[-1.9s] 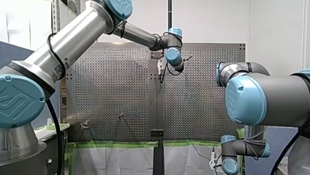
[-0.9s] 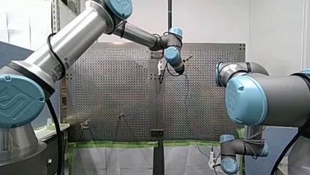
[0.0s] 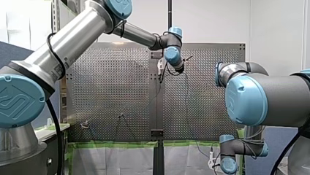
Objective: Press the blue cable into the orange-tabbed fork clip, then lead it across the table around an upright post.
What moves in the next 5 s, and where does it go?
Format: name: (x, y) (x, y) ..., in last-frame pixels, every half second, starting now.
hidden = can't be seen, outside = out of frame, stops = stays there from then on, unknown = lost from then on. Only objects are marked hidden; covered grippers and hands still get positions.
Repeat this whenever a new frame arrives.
blue cable: (155, 103) (156, 97) (156, 96) (156, 96) (156, 96) (156, 96) (156, 96) (156, 99) (155, 107) (155, 115) (156, 124)
robot's left gripper: (181, 69) (181, 56) (182, 53) (183, 53) (182, 53) (178, 53) (177, 53) (175, 58) (173, 68) (170, 74) (170, 78)
robot's right gripper: (228, 166) (227, 166) (226, 166) (225, 166) (225, 166) (224, 166) (224, 166) (222, 165) (221, 156) (222, 144) (220, 125)

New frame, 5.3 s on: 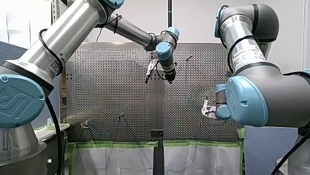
blue cable: (157, 129) (159, 133) (160, 134) (161, 130) (163, 126) (163, 124) (161, 124) (161, 123) (160, 122) stops
robot's left gripper: (172, 79) (174, 79) (175, 78) (175, 77) (176, 77) (179, 77) (180, 77) (184, 73) (188, 69) (183, 67) (180, 63)
robot's right gripper: (217, 115) (215, 97) (213, 80) (213, 65) (217, 54) (217, 54) (210, 53) (208, 52) (203, 51) (201, 48) (200, 48)

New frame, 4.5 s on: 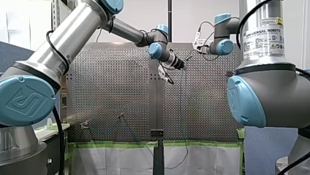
blue cable: (160, 121) (160, 121) (159, 120) (157, 118) (156, 112) (155, 108) (156, 107) (156, 107) (157, 109) (157, 112) (157, 113)
robot's left gripper: (183, 67) (180, 63) (176, 56) (171, 57) (165, 53) (162, 42) (166, 40) (173, 41) (174, 45) (175, 54) (175, 60)
robot's right gripper: (201, 48) (200, 48) (200, 48) (199, 47) (199, 47) (202, 46) (204, 46) (205, 44) (205, 47) (211, 52) (212, 60)

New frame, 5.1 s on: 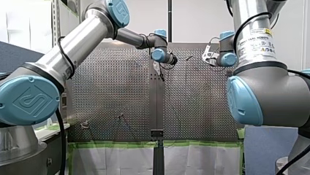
blue cable: (157, 114) (157, 112) (158, 109) (158, 106) (158, 102) (158, 98) (158, 97) stops
robot's left gripper: (175, 60) (174, 65) (173, 65) (172, 65) (172, 65) (172, 65) (171, 65) (171, 65) (171, 66) (171, 69) (168, 73)
robot's right gripper: (212, 61) (211, 68) (213, 75) (216, 84) (220, 99) (222, 108) (225, 117) (230, 132) (235, 143) stops

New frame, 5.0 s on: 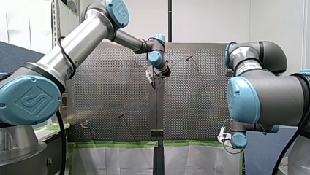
robot's left gripper: (168, 73) (165, 75) (167, 73) (172, 64) (179, 48) (179, 48) (178, 50) (176, 51) (173, 52) (173, 52) (169, 48)

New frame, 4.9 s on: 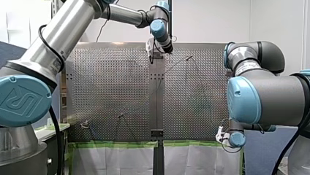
robot's left gripper: (170, 50) (165, 39) (163, 28) (159, 20) (160, 32) (157, 42) (153, 51) (150, 59) (146, 68) (141, 79) (136, 98)
robot's right gripper: (232, 143) (232, 142) (231, 142) (231, 142) (230, 142) (229, 142) (229, 142) (228, 141) stops

